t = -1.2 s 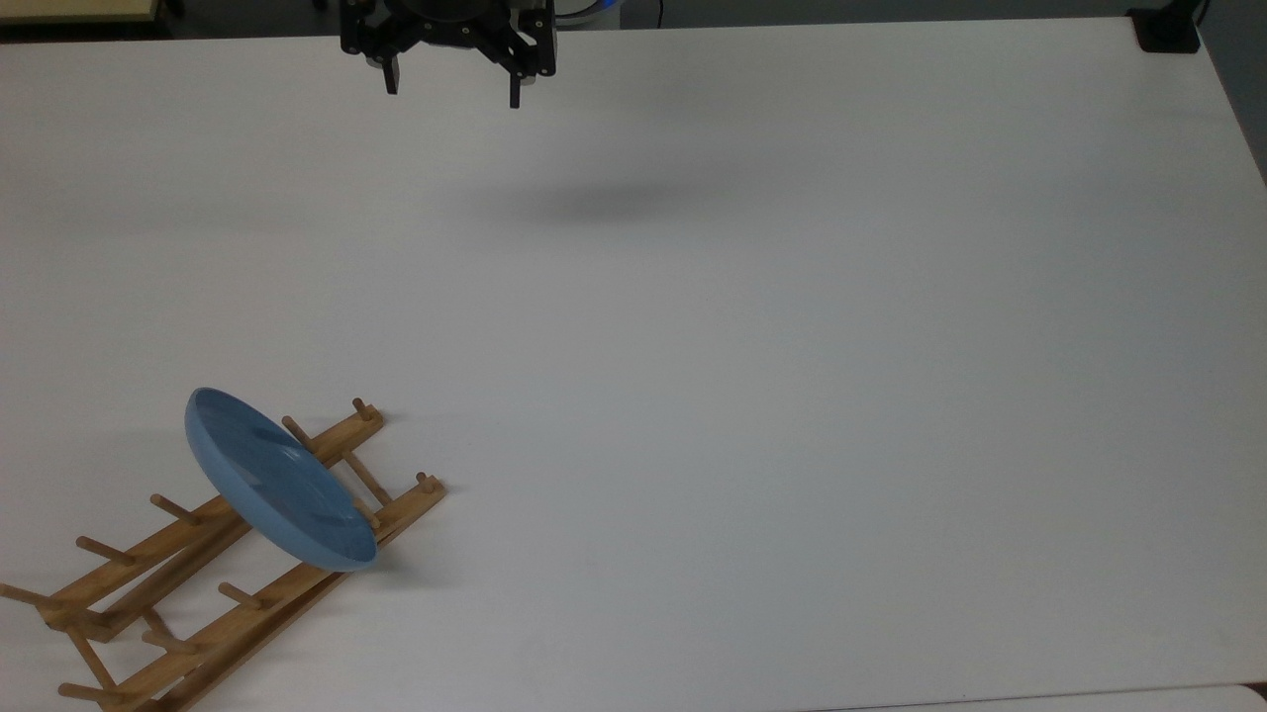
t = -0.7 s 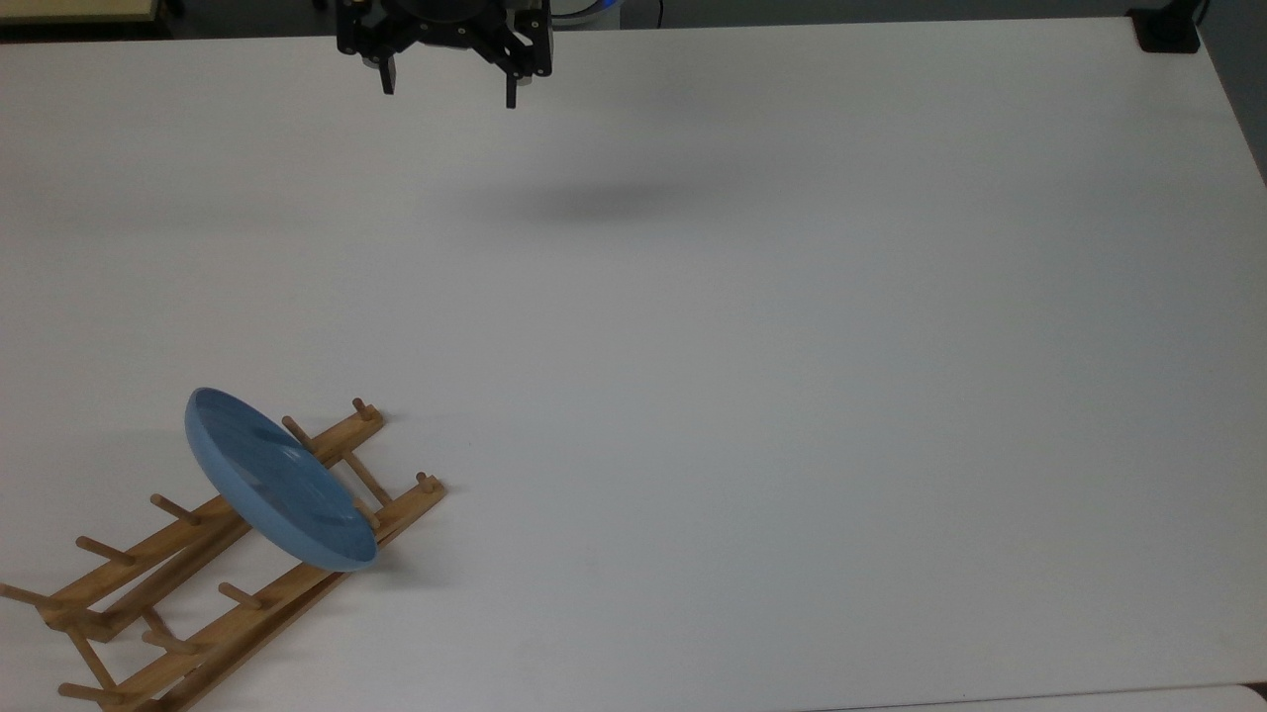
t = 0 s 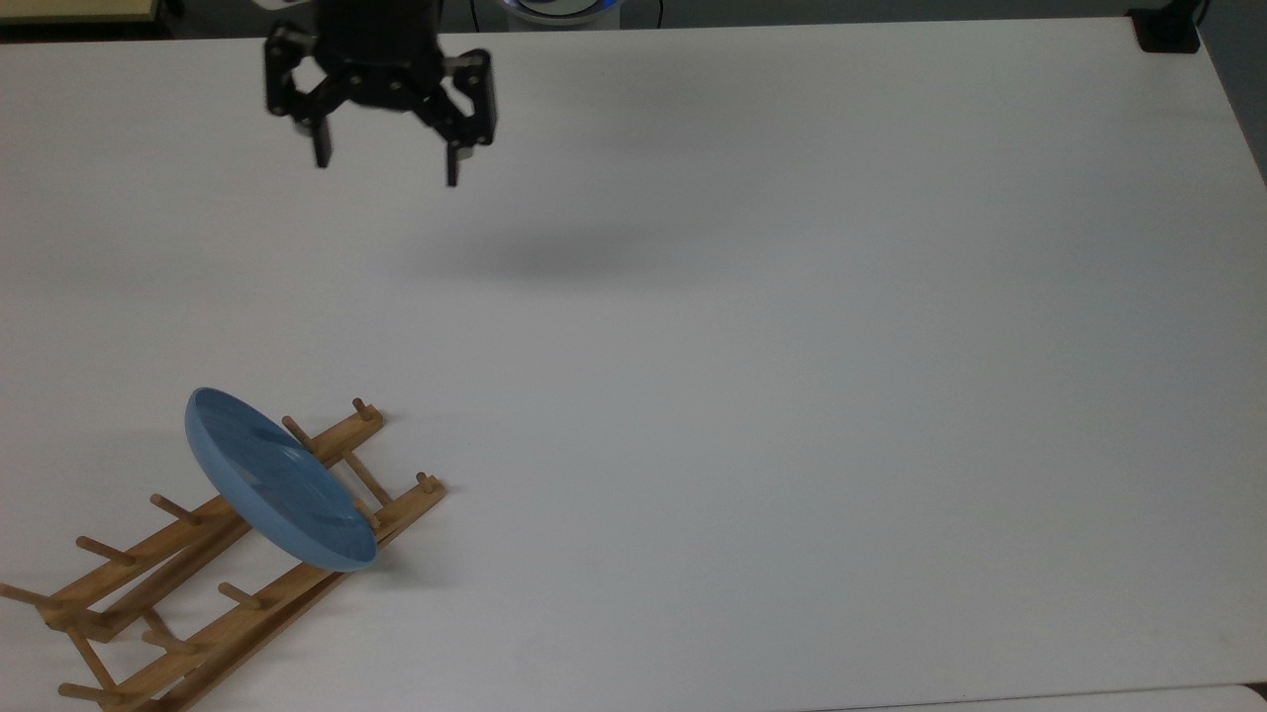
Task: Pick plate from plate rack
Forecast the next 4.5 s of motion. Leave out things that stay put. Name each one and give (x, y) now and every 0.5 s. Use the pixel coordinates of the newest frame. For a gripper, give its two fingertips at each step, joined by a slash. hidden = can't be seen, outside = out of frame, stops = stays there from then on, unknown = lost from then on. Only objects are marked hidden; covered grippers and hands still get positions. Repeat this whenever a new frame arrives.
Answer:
blue plate: (281, 479) (281, 479) (281, 479) (281, 479) (278, 479) (251, 449) (362, 391) (497, 315) (590, 233) (590, 229)
gripper: (328, 163)/(445, 179) (156, 277)/(266, 306) (164, 374)/(241, 394) (175, 393)/(224, 406) (177, 404)/(189, 407) (145, 391)/(151, 393) (234, 337)/(239, 338) (435, 262)/(440, 262) (508, 272)/(517, 266) (458, 258)/(548, 239)

